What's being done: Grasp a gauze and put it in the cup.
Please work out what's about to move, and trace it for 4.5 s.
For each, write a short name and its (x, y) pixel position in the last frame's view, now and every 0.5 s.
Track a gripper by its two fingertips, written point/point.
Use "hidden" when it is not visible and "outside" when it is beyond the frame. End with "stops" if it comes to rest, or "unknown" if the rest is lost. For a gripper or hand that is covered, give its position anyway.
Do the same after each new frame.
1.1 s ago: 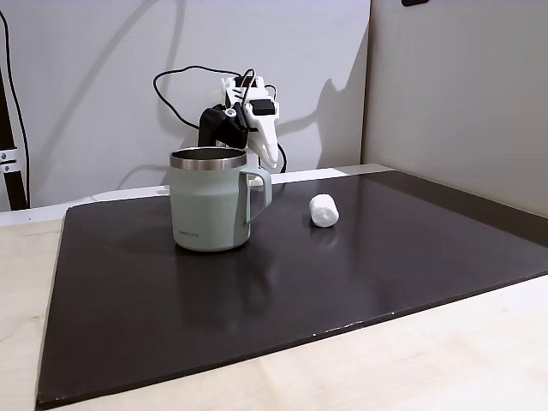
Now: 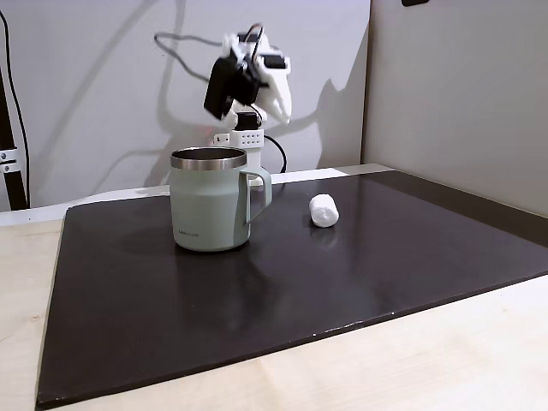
white gauze roll: (324, 211) (324, 211) (324, 211) (324, 211) (322, 211) (306, 201) (269, 154) (232, 107) hidden hidden
white robot gripper: (288, 122)/(283, 122) (297, 111)/(277, 120) (323, 160)/(283, 162) (341, 195)/(300, 194) (343, 213)/(306, 211) (318, 206)/(297, 207) (283, 164)/(265, 165) (249, 121)/(233, 123) (232, 110)/(217, 114) (226, 118)/(212, 126)

